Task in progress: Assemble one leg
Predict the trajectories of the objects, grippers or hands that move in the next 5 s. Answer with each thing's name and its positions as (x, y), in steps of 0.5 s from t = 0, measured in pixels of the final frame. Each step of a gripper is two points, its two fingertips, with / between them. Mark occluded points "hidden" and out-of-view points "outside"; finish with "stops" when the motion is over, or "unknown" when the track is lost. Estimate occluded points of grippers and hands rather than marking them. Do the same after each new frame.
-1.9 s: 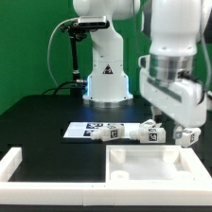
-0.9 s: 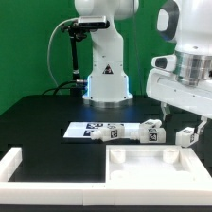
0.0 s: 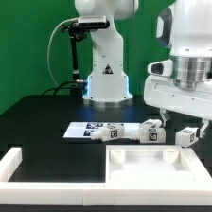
gripper: (172, 129)/(199, 136) (153, 127)/(180, 132) (146, 121)/(172, 128) (174, 118)/(201, 126) (169, 123)/(195, 129) (157, 123)/(183, 125) (160, 122)/(186, 126) (164, 122)/(190, 127) (177, 126)/(201, 132) (177, 134)/(201, 141) (182, 137)/(193, 140)

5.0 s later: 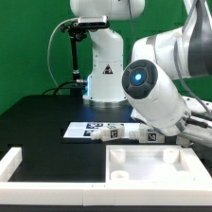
white table leg with tags: (188, 137) (185, 119) (179, 109) (172, 114) (183, 113) (179, 122) (175, 127) (176, 124) (182, 131) (185, 138) (185, 142)
gripper: (182, 137)/(193, 140) (178, 113)/(190, 115) (169, 106)/(182, 106) (162, 112)/(176, 112) (169, 107)/(184, 105) (174, 117)/(189, 115) (171, 127)/(187, 126) (166, 120)/(183, 119) (168, 118)/(184, 118) (183, 132)/(201, 133) (180, 134)/(198, 135)

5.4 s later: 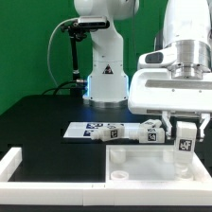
white table leg with tags: (185, 146) (186, 150) (188, 154) (182, 155) (182, 155) (182, 155) (182, 155) (183, 155) stops
gripper: (177, 138)/(194, 139) (180, 144)/(198, 145) (180, 148)/(197, 149) (169, 147)/(205, 150) (155, 127)/(196, 126) (158, 134)/(197, 133) (164, 145)/(203, 146) (174, 145)/(190, 146) (178, 145)/(188, 149) (184, 144)/(189, 148) (172, 144)/(207, 149)

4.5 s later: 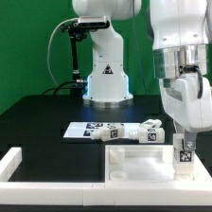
gripper: (184, 144)/(189, 148) (172, 144)/(207, 149) (163, 147)/(203, 150) (174, 148)/(190, 150) (174, 148)/(181, 153) (175, 146)/(180, 154) (170, 146)/(201, 154) (167, 149)/(207, 149) (177, 149)/(195, 150) (179, 148)/(192, 152) (187, 148)/(191, 154)

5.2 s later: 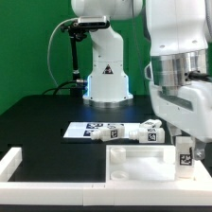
gripper: (183, 146)/(194, 157) (181, 145)/(195, 158) (181, 145)/(195, 158) (178, 147)/(205, 157) (172, 149)/(210, 153) (174, 150)/(207, 152) (181, 150)/(197, 153) (187, 150)/(193, 156) (181, 150)/(198, 159) (170, 151)/(204, 157) (167, 154)/(201, 155)

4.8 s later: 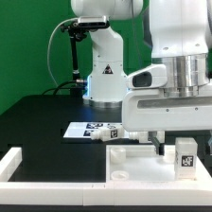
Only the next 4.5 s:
white table leg with tags: (186, 159) (183, 159) (185, 159) (185, 159) (185, 159) (185, 159) (185, 160) (185, 160) (181, 160) (180, 160)
white square tabletop: (151, 165) (150, 164) (151, 165) (151, 165) (151, 165) (151, 165) (151, 165) (150, 164) (148, 162) (146, 164)
gripper: (165, 154)/(204, 154) (174, 154)/(192, 155) (181, 152)/(191, 157) (188, 153)/(187, 159) (171, 152)/(193, 160) (166, 155)/(200, 159) (175, 156)/(188, 159) (180, 156)/(185, 162) (180, 155)/(175, 161) (184, 150)/(178, 163)

